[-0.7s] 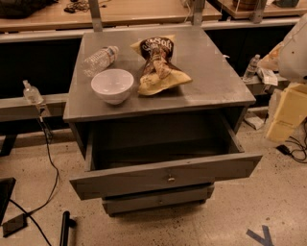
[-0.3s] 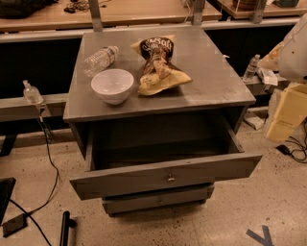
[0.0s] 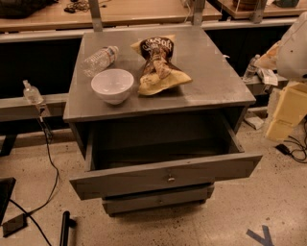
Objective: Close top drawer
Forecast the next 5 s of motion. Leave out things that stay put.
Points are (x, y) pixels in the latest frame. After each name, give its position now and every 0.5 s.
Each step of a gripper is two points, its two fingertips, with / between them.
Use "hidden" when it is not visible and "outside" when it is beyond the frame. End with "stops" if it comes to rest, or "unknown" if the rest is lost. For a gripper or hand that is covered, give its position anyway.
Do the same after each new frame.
robot gripper with yellow fingers: (255, 64)/(271, 141) (225, 96)/(235, 170) (207, 121)/(213, 193) (199, 138)/(203, 208) (197, 141)/(203, 211) (189, 161)/(207, 225) (187, 176)/(204, 222) (187, 191)/(195, 211) (188, 192)/(190, 199) (189, 185)/(190, 189) (194, 187)/(195, 191)

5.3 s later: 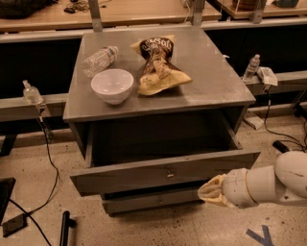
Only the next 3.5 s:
gray wooden drawer with knob: (164, 151) (164, 151) (164, 151) (164, 150) (162, 146) (161, 140) (159, 135) (159, 132)
robot gripper with yellow fingers: (198, 192)/(199, 196) (199, 190)/(200, 194) (195, 184)/(196, 188) (191, 176)/(192, 180) (188, 167)/(189, 171) (185, 158)/(186, 162) (184, 150)/(184, 154) (182, 147)/(183, 151)

